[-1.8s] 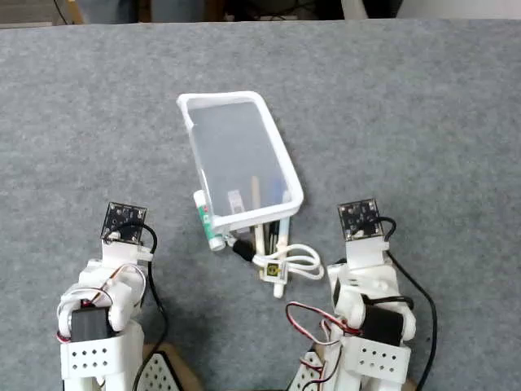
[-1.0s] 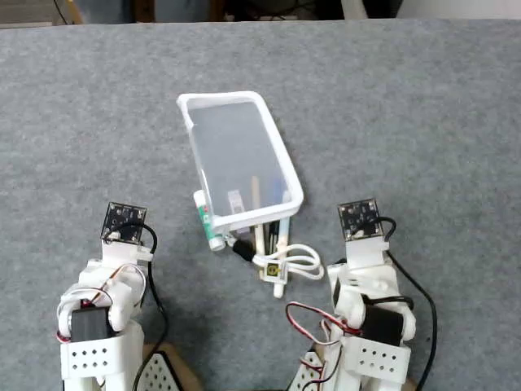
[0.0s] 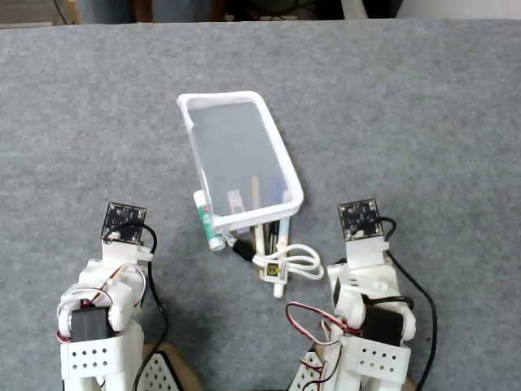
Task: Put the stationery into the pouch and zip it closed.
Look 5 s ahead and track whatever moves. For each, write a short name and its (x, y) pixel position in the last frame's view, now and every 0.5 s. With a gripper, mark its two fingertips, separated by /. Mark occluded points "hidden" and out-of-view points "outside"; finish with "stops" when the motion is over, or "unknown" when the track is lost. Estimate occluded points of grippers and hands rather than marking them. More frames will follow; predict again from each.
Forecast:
clear zipper pouch with white trim: (240, 161) (240, 161) (240, 161) (240, 161) (240, 161) (239, 160) (238, 158) (237, 157) (234, 154) (231, 149) (223, 134)
green and white glue stick: (208, 220) (208, 220) (208, 220) (208, 220) (208, 220) (207, 221) (204, 222) (203, 222) (194, 224) stops
left gripper: (135, 262)/(130, 262) (122, 257)/(117, 257) (99, 255)/(92, 252) (83, 253)/(71, 248) (94, 253)/(65, 244) (98, 253)/(64, 243) (98, 253)/(64, 243) (98, 253)/(64, 243) (98, 253)/(64, 243) (99, 256)/(65, 244) (115, 235)/(62, 222)
right gripper: (340, 262)/(345, 261) (345, 248)/(352, 244) (330, 237)/(344, 228) (303, 231)/(325, 217) (261, 250)/(289, 232) (250, 261)/(280, 243) (250, 261)/(270, 247) (248, 255)/(258, 248) (238, 235)/(244, 230) (230, 209)/(237, 204) (217, 174)/(224, 169)

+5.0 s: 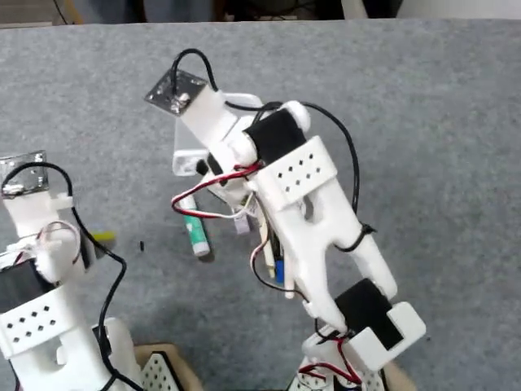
clear zipper pouch with white trim: (223, 134) (216, 138) (210, 143) (206, 150) (205, 155) (204, 154) (204, 152) (204, 147) (194, 147) (189, 149) (189, 151)
left gripper: (115, 235)/(62, 222) (146, 209)/(78, 203) (168, 187)/(94, 184) (173, 173)/(104, 170) (175, 168)/(105, 167) (175, 174)/(106, 170) (177, 177)/(112, 171) (172, 172)/(121, 170) (144, 166)/(125, 169) (134, 168)/(126, 170) (132, 169)/(126, 170)
right gripper: (217, 174)/(224, 169) (212, 174)/(219, 169) (212, 175)/(218, 170) (211, 182)/(218, 177) (207, 187)/(213, 182) (210, 179)/(217, 174) (212, 173)/(219, 169) (212, 173)/(219, 169) (212, 173)/(218, 169) (231, 163)/(237, 158) (254, 170)/(260, 165)

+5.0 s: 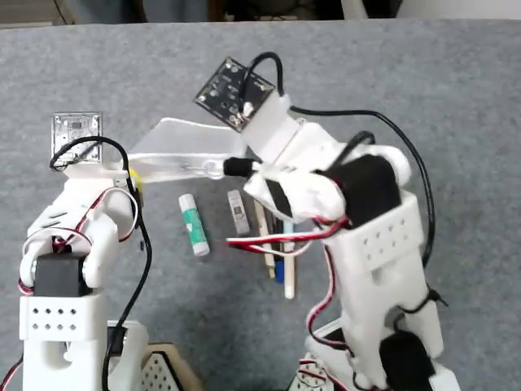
clear zipper pouch with white trim: (189, 151) (194, 152) (196, 153) (191, 158) (186, 162) (185, 172) (200, 190) (198, 193) (195, 190) (194, 186) (194, 180)
left gripper: (132, 169)/(126, 170) (132, 169)/(126, 171) (132, 169)/(126, 171) (132, 175)/(126, 176) (132, 181)/(126, 180) (133, 187)/(127, 185) (142, 188)/(137, 186) (140, 186)/(134, 184) (138, 186)/(133, 184) (138, 186)/(133, 184) (148, 187)/(131, 184)
right gripper: (254, 170)/(260, 165) (262, 174)/(268, 169) (287, 169)/(292, 163) (269, 196)/(290, 160) (252, 223)/(288, 157) (263, 259)/(292, 188) (268, 265)/(294, 190) (248, 247)/(266, 180) (232, 232)/(247, 185) (222, 218)/(234, 192) (226, 203)/(232, 196)

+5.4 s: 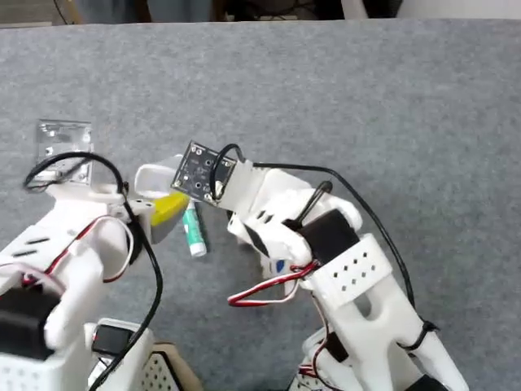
clear zipper pouch with white trim: (195, 175) (197, 165) (199, 171) (195, 171) (192, 184) (188, 198) (187, 196) (187, 191) (187, 187) (176, 191) (161, 200)
left gripper: (189, 193)/(126, 182) (169, 181)/(99, 176) (175, 166)/(110, 166) (151, 154)/(85, 156) (161, 177)/(103, 175) (171, 199)/(120, 194) (164, 202)/(127, 197) (152, 200)/(131, 196) (141, 198)/(135, 195) (126, 199)/(120, 197) (107, 200)/(103, 198)
right gripper: (228, 200)/(233, 194) (230, 194)/(234, 187) (232, 195)/(237, 189) (232, 195)/(237, 189) (232, 198)/(237, 192) (231, 201)/(236, 195) (230, 200)/(243, 175) (229, 198)/(252, 149) (227, 195)/(261, 123) (254, 185)/(311, 120) (293, 177)/(366, 133)

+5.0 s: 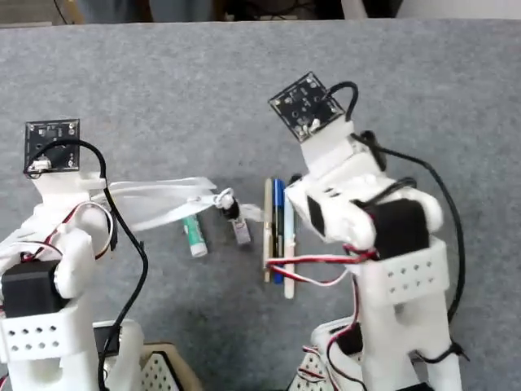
clear zipper pouch with white trim: (161, 200) (148, 198) (136, 196) (125, 194) stops
pastel blue and pink pen: (289, 244) (289, 244) (289, 244) (289, 244) (289, 244) (291, 244) (291, 247) (292, 249) (293, 246) (275, 221) (208, 174)
left gripper: (107, 200)/(103, 198) (95, 203)/(90, 200) (83, 205)/(78, 203) (73, 207)/(68, 204) stops
right gripper: (293, 177)/(366, 133) (289, 186)/(348, 155) (285, 196)/(330, 178) (282, 204)/(315, 197) (287, 207)/(313, 202) (289, 205)/(311, 202) (288, 205)/(306, 202) (288, 204)/(302, 202) (287, 200)/(298, 198) (267, 175)/(278, 170) (192, 139)/(205, 129)

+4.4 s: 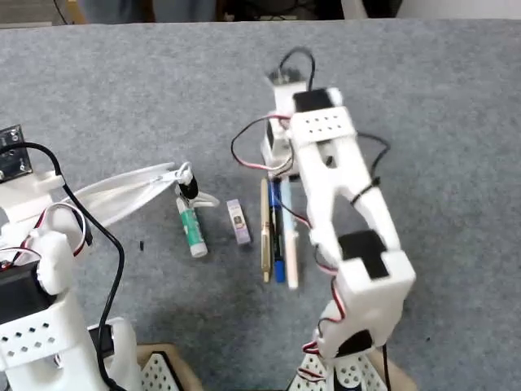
pastel blue and pink pen: (289, 231) (221, 184) (154, 136) (128, 146) (127, 154) (120, 179) hidden hidden hidden (121, 195) (121, 196)
right gripper: (282, 182)/(293, 178) (207, 146)/(220, 137) (131, 111)/(147, 95) (106, 119)/(122, 102) (109, 127)/(124, 110) (98, 161)/(118, 142) (111, 164)/(160, 135) (168, 175)/(208, 152) (224, 185)/(256, 170) (270, 195)/(294, 186) (271, 204)/(294, 196)

